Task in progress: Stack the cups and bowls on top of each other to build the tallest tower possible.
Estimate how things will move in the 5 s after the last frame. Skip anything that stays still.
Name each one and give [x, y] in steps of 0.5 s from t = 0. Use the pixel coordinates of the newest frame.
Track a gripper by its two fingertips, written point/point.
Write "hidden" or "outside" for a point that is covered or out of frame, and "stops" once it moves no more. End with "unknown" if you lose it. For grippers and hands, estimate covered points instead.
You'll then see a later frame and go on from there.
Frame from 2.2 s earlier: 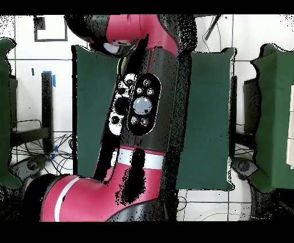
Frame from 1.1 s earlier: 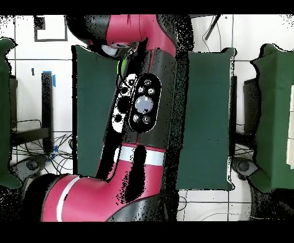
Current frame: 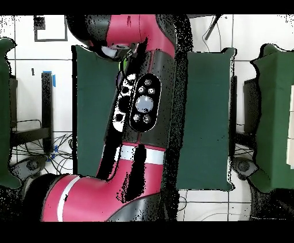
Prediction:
gripper: [130, 50]/[140, 54] [130, 49]/[140, 54] [129, 47]/[139, 52] [127, 33]/[138, 37] [131, 32]/[141, 36] [133, 35]/[143, 39] [135, 36]/[145, 40] [138, 36]/[148, 40] [140, 34]/[150, 39] stops

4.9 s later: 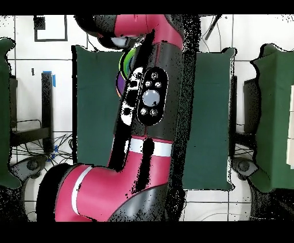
gripper: [141, 33]/[151, 37] [142, 33]/[152, 38] [143, 35]/[153, 39] [146, 37]/[157, 41] [148, 41]/[159, 44] [151, 42]/[162, 45] [155, 44]/[165, 48] [155, 46]/[165, 49] [157, 47]/[167, 49] [156, 48]/[167, 50] [152, 52]/[163, 54]

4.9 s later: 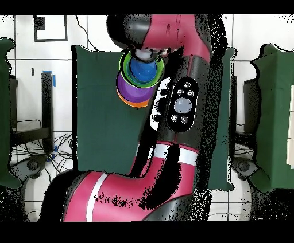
blue cup: [144, 69] [144, 71] [145, 71] [145, 71] [144, 72] [141, 73] stops
gripper: [153, 51]/[164, 53] [150, 55]/[161, 57] [152, 55]/[162, 57] [152, 55]/[162, 57] [150, 54]/[161, 57] [149, 57]/[160, 59] [147, 59]/[158, 61] [147, 59]/[158, 61] [147, 57]/[158, 60] [144, 58]/[155, 60] [143, 58]/[154, 59]

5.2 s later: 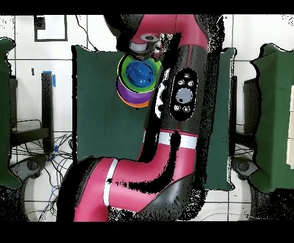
gripper: [143, 58]/[154, 59] [143, 59]/[154, 60] [141, 61]/[152, 62] [140, 62]/[151, 63] [138, 62]/[149, 63] [136, 62]/[147, 63] [134, 62]/[146, 63] [131, 61]/[142, 62] [126, 62]/[137, 63] [124, 63]/[135, 64] [124, 60]/[135, 61]

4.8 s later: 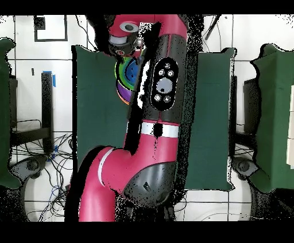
small teal bowl: [137, 72] [138, 69] hidden [193, 19] hidden [238, 62] [255, 53] [246, 44] [237, 50] [238, 59] [241, 60]
blue cup: [138, 72] [139, 68] hidden hidden hidden hidden hidden hidden hidden [197, 43] [197, 48]
purple bowl: [136, 85] [136, 84] [136, 83] [133, 76] [131, 73] [132, 74] [132, 75] [132, 75] [132, 75] hidden [132, 75]
pink cup: hidden hidden [141, 59] [137, 65] [124, 66] [133, 70] [131, 67] [131, 67] hidden hidden hidden
gripper: [124, 62]/[135, 63] [125, 56]/[136, 57] [126, 53]/[137, 54] [126, 52]/[137, 53] [126, 54]/[137, 55] [127, 49]/[138, 50] [128, 45]/[139, 47] [122, 41]/[134, 43] [105, 32]/[118, 34] [92, 28]/[106, 30] [99, 28]/[111, 30]

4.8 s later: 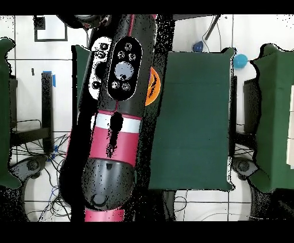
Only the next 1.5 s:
blue cup: [198, 47] [195, 50] [193, 53] [190, 53]
gripper: [96, 27]/[108, 29] [104, 32]/[115, 33] [112, 37]/[123, 39] [115, 36]/[126, 38]

